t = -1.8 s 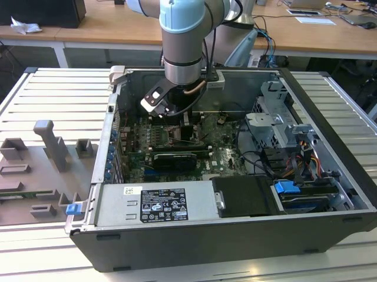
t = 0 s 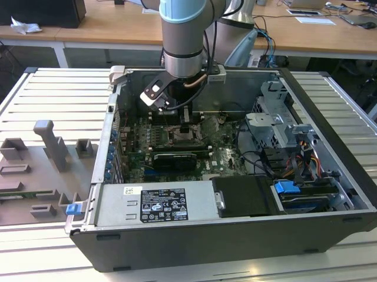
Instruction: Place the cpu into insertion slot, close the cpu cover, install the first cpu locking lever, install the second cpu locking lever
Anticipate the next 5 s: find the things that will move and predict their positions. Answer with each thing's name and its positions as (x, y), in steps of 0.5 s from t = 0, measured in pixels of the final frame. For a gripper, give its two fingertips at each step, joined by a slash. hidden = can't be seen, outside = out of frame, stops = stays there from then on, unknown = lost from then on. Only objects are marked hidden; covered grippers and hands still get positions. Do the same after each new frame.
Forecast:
gripper: (185, 133)/(185, 133) (185, 133)/(185, 132) (185, 132)/(185, 132) (186, 131)/(186, 131) (189, 131)/(189, 131) (189, 128)/(189, 128) (190, 128)/(190, 127) (194, 127)/(194, 127) (196, 127)/(196, 127) stops

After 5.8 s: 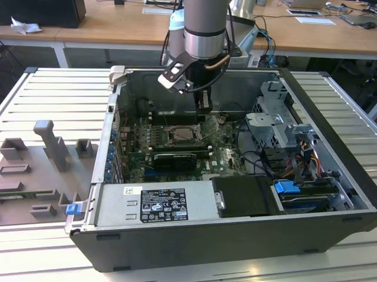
gripper: (200, 122)/(200, 121) (203, 122)/(203, 121) (203, 122)/(203, 121) (204, 122)/(204, 121) (206, 121)/(206, 121) (208, 121)/(208, 121) (214, 122)/(214, 121) (219, 122)/(218, 121) (220, 122)/(220, 121) (221, 122)/(221, 121) (223, 122)/(223, 121)

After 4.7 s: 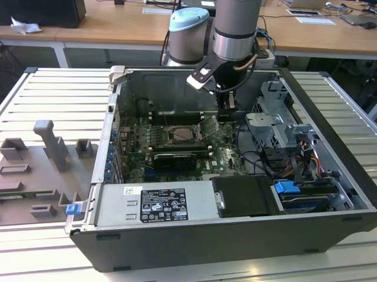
gripper: (222, 122)/(222, 121) (225, 122)/(225, 122) (226, 123)/(226, 123) (224, 125)/(224, 124) (223, 124)/(223, 124) (222, 124)/(222, 124) (222, 124)/(222, 124) (219, 124)/(219, 124) (216, 124)/(216, 124) stops

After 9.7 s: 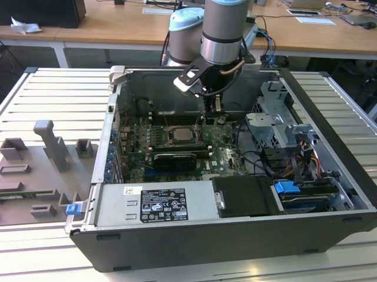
metal CPU socket cover: (198, 124) (193, 127) (188, 131) (184, 133) stops
gripper: (209, 125)/(209, 124) (208, 125)/(208, 124) (204, 125)/(204, 124) (200, 125)/(200, 125) (197, 127)/(197, 127) (194, 128)/(194, 128) (191, 128)/(191, 128) (188, 129)/(188, 129) (186, 129)/(186, 129) (183, 129)/(183, 129) (183, 128)/(183, 128)

